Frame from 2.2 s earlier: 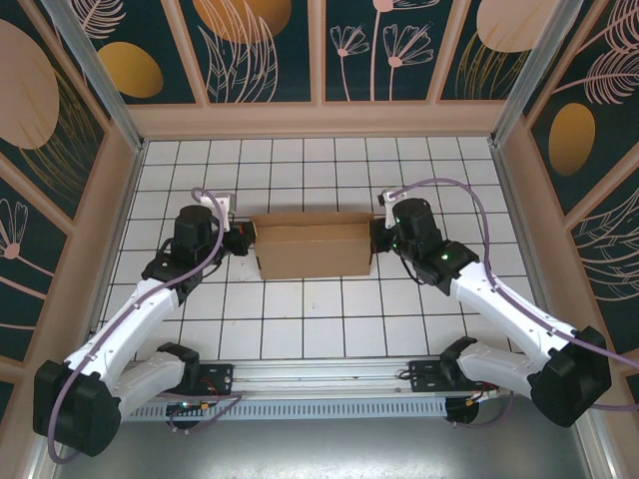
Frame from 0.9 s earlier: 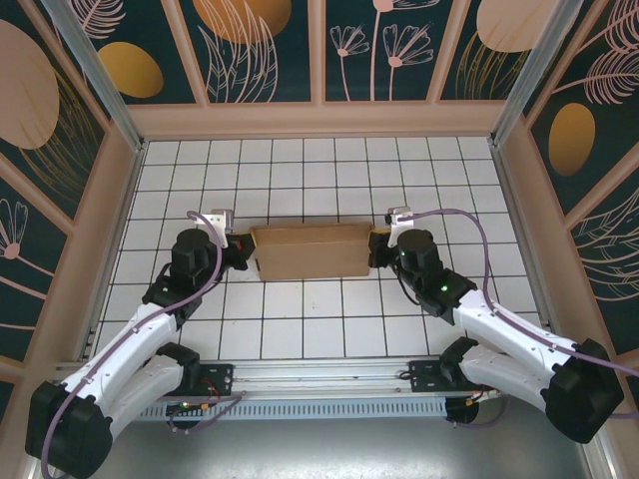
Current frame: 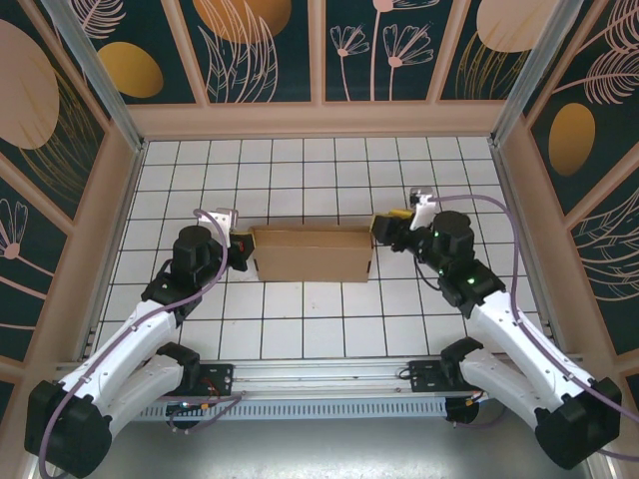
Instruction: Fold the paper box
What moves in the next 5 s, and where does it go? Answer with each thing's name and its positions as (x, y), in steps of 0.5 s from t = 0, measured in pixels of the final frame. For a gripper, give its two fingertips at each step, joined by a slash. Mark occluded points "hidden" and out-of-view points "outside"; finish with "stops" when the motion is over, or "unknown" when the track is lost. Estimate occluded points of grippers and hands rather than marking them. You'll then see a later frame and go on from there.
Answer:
robot's left gripper: (251, 235)/(252, 235) (251, 235)/(251, 235) (251, 235)/(251, 235) (243, 239)/(254, 240) (237, 219)/(249, 219) (249, 220)/(254, 220) (254, 232)/(255, 232) (260, 229)/(260, 229) (264, 231)/(265, 231) (253, 214)/(260, 216) (253, 219)/(259, 220)
robot's right gripper: (374, 216)/(389, 213) (364, 212)/(375, 217) (360, 226)/(370, 227) stops

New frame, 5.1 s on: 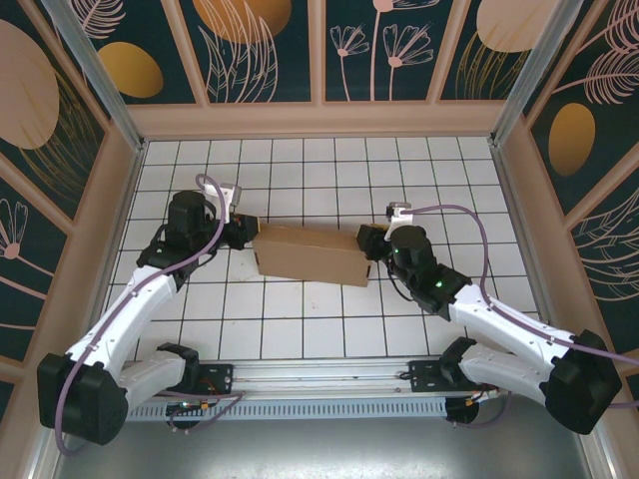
robot's left gripper: (254, 219)/(259, 220) (257, 220)/(262, 221) (253, 222)/(263, 224) (253, 232)/(263, 233) (255, 236)/(262, 236) (241, 221)/(253, 222) (251, 220)/(259, 219) (254, 233)/(262, 231) (256, 243)/(263, 241) (253, 247)/(260, 246) (245, 250)/(258, 246)

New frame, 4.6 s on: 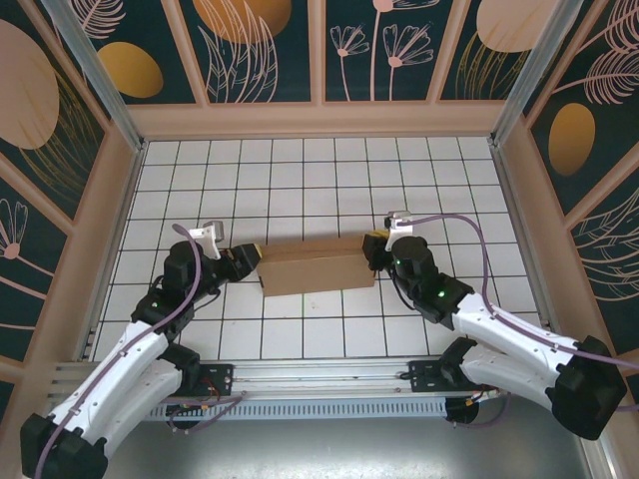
brown cardboard box: (316, 265) (316, 264) (315, 264) (315, 263) (315, 262) (315, 261) (320, 241) (326, 222) (331, 207) (331, 215) (330, 221)
robot's left gripper: (245, 250)/(258, 247) (249, 250)/(258, 247) (251, 255)/(257, 252) (249, 250)/(254, 248) (250, 250)/(255, 248) (250, 250)/(255, 248) (254, 248)/(256, 248) (255, 243)/(261, 241) (271, 196)/(277, 194) (271, 239)/(283, 237) (264, 203)/(282, 200)
robot's right gripper: (368, 234)/(375, 234) (367, 236)/(375, 235) (365, 238)/(379, 237) (364, 239)/(381, 239) (366, 239)/(381, 240) (370, 242)/(379, 244) (372, 239)/(375, 240) (369, 233)/(374, 235) (379, 164)/(384, 166) (377, 237)/(389, 239) (376, 216)/(390, 221)

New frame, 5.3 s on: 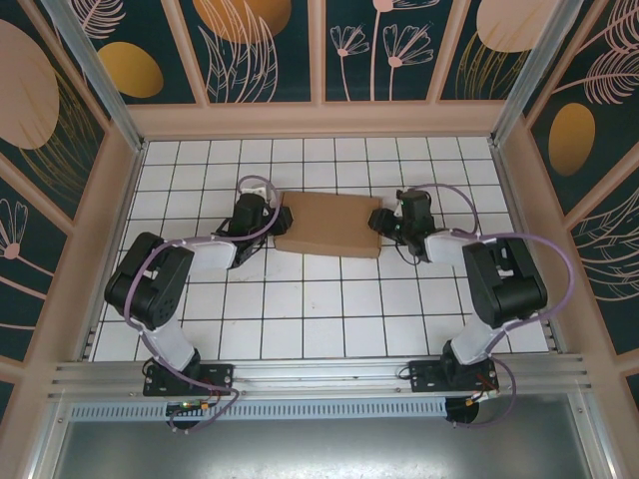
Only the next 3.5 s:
brown cardboard box: (329, 225) (323, 203) stops
robot's left gripper: (276, 215)/(288, 213) (270, 200)/(281, 197) (218, 168)/(253, 161) (176, 227)/(212, 222) (170, 218)/(205, 212) stops
robot's right gripper: (372, 219)/(381, 223) (363, 190)/(372, 195) (395, 161)/(425, 171) (415, 210)/(451, 210) (433, 210)/(467, 214) stops

